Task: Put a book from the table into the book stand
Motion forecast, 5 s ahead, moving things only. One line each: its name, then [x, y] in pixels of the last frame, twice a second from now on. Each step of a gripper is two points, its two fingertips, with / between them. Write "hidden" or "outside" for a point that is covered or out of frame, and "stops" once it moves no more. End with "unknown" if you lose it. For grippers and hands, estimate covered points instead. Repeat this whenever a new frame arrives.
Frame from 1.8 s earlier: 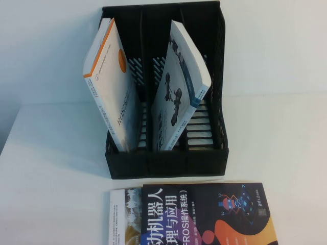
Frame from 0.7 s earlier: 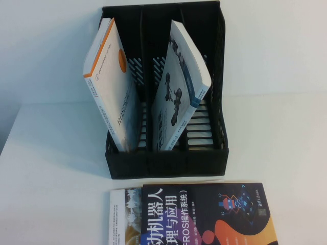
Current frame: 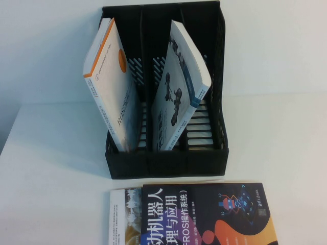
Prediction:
robot's left gripper: outside outside outside outside outside outside outside outside outside outside [123, 222]/[123, 222]

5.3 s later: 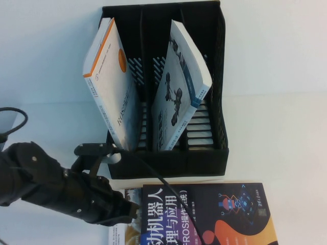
dark book with orange pattern: [206, 228] [206, 228] [206, 228] [207, 228] [208, 228] [205, 224] [202, 220] [200, 219] [197, 215] [197, 219] [213, 189]
robot's left gripper: [143, 228]/[143, 228] [147, 241]/[147, 241] [147, 242]/[147, 242] [149, 244]/[149, 244] [150, 244]/[150, 244] [151, 243]/[151, 243] [149, 242]/[149, 242] [147, 241]/[147, 241] [142, 228]/[142, 228] [123, 214]/[123, 214] [99, 181]/[99, 181]
robot's right gripper: outside outside [293, 218]/[299, 220] [275, 235]/[290, 239] [263, 232]/[277, 237] [254, 222]/[266, 228] [246, 219]/[255, 225] [244, 218]/[250, 221] [243, 217]/[247, 219] [247, 222]/[250, 222] [257, 220]/[259, 218]

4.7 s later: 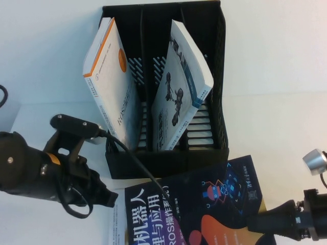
dark book with orange pattern: [197, 225] [223, 166] [250, 107] [274, 31] [271, 7] [261, 3] [256, 14] [256, 18] [236, 40] [232, 49] [230, 55]
robot's left gripper: [117, 202]/[117, 202] [85, 171]/[85, 171] [59, 172]/[59, 172] [63, 179]/[63, 179] [63, 179]/[63, 179] [64, 178]/[64, 178] [65, 178]/[65, 178] [65, 179]/[65, 179] [71, 186]/[71, 186] [71, 184]/[71, 184] [72, 183]/[72, 183]
robot's right gripper: [250, 221]/[252, 221] [268, 210]/[270, 207] [314, 148]/[317, 142] outside outside outside outside outside [270, 3]/[278, 6] [255, 33]/[262, 35] [267, 12]/[274, 14]

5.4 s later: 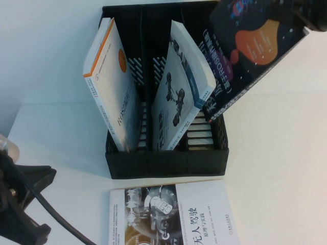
dark book with orange pattern: [239, 46] [225, 61] [236, 50] [240, 53] [232, 74] [229, 87] [225, 100] [223, 108] [212, 96] [201, 88] [199, 88]
robot's left gripper: [73, 184]/[73, 184] [74, 184]/[74, 184] [74, 183]/[74, 183] [74, 183]/[74, 183] [75, 183]/[75, 183] [75, 183]/[75, 183] [76, 182]/[76, 182] [76, 182]/[76, 182] [76, 182]/[76, 182] [77, 183]/[77, 183] [77, 176]/[78, 176]
robot's right gripper: [270, 13]/[277, 14] [258, 35]/[265, 37] [278, 3]/[286, 4] [264, 33]/[271, 35] [257, 44]/[264, 45] [251, 33]/[264, 38] [250, 38]/[255, 40] [298, 113]/[298, 113] [221, 87]/[221, 87] [218, 61]/[219, 61] [299, 5]/[300, 5]

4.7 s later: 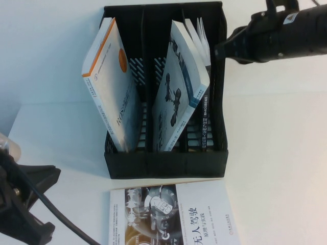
robot's left gripper: [78, 184]/[78, 184] [72, 165]/[72, 165] [38, 177]/[38, 177] [42, 187]/[42, 187] [43, 188]/[43, 188] [4, 189]/[4, 189] outside outside outside stops
robot's right gripper: [226, 49]/[226, 49] outside outside outside outside outside outside outside outside outside outside

